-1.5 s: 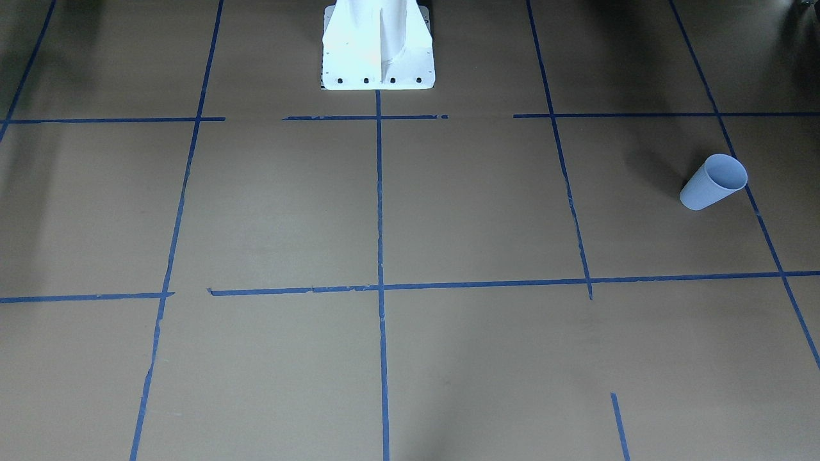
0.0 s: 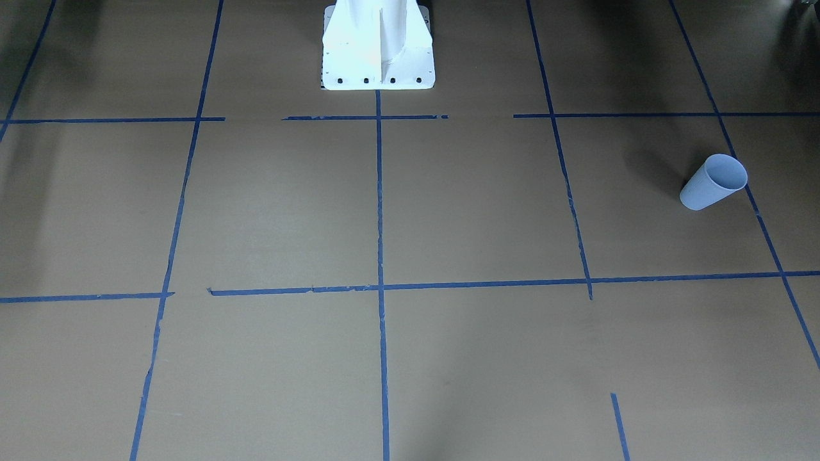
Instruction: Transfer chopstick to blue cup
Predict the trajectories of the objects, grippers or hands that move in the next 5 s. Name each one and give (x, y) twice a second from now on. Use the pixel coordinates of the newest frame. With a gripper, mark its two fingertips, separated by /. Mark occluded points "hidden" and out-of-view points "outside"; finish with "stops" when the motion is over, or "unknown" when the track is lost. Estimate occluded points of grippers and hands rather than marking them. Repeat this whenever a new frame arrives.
blue cup: (712, 182) (712, 182) (712, 182) (712, 182) (713, 184) (635, 187) (535, 191) (435, 195) (395, 195) (382, 195) (382, 194)
robot's left gripper: outside outside/(792, 157) (792, 182)/(751, 177) (773, 188)/(734, 182) (758, 190)/(732, 186) (689, 183)/(687, 183) (514, 174)/(512, 174) (439, 187)/(436, 187) (410, 190)/(408, 190) (403, 188)/(401, 188) (411, 175)/(381, 176)

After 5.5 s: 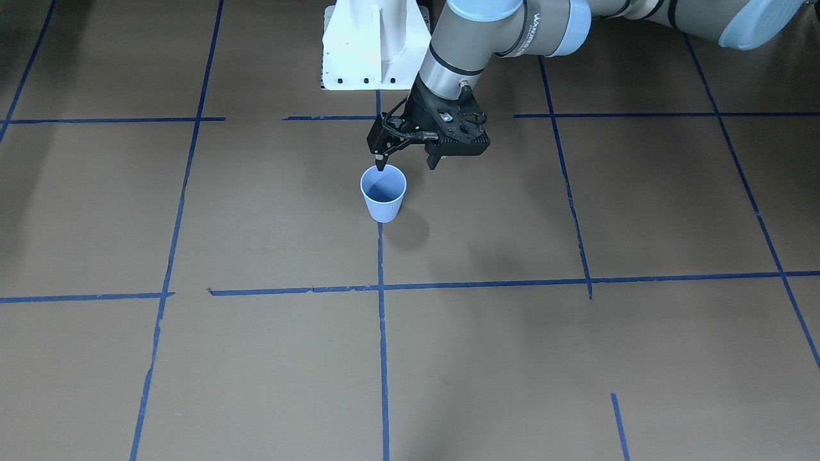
robot's left gripper: (427, 167)/(380, 168) (430, 168)/(383, 169) (431, 169)/(385, 170) (432, 169)/(386, 171) (432, 169)/(386, 171) (432, 169)/(385, 170) (431, 168)/(385, 170) (435, 164)/(389, 165) (470, 172)/(425, 171) (501, 187)/(457, 188) (516, 195)/(472, 196)
robot's right gripper: outside outside outside outside outside outside outside outside outside (132, 76)/(130, 76) (289, 62)/(287, 62)

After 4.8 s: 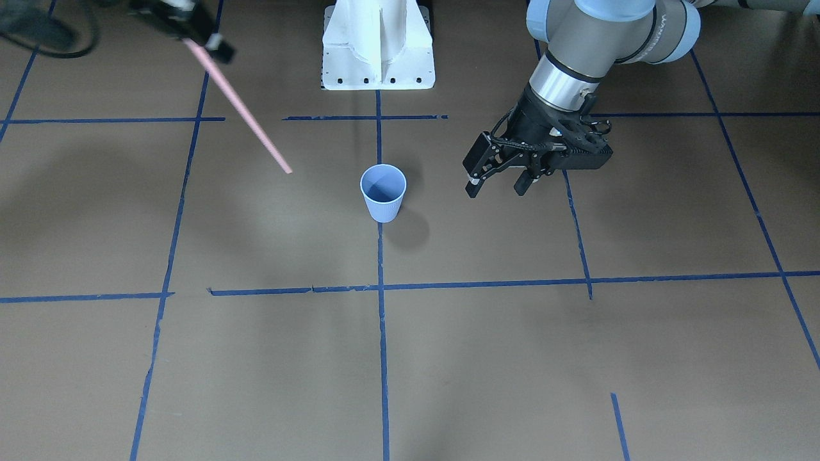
pink chopstick: (237, 105) (308, 122) (361, 140) (374, 161) (373, 171) (363, 174) stops
robot's left gripper: (514, 194)/(470, 195) (516, 194)/(472, 196) (517, 194)/(473, 196) (517, 194)/(473, 196) (517, 193)/(472, 194) (543, 193)/(499, 195) (640, 178)/(596, 177) (798, 168)/(746, 161) outside outside outside
robot's right gripper: (234, 59)/(231, 58) (331, 76)/(328, 76) (364, 104)/(361, 104) (381, 134)/(378, 133) (389, 138)/(372, 133) (293, 136)/(256, 123) (126, 154)/(89, 149) outside outside outside outside

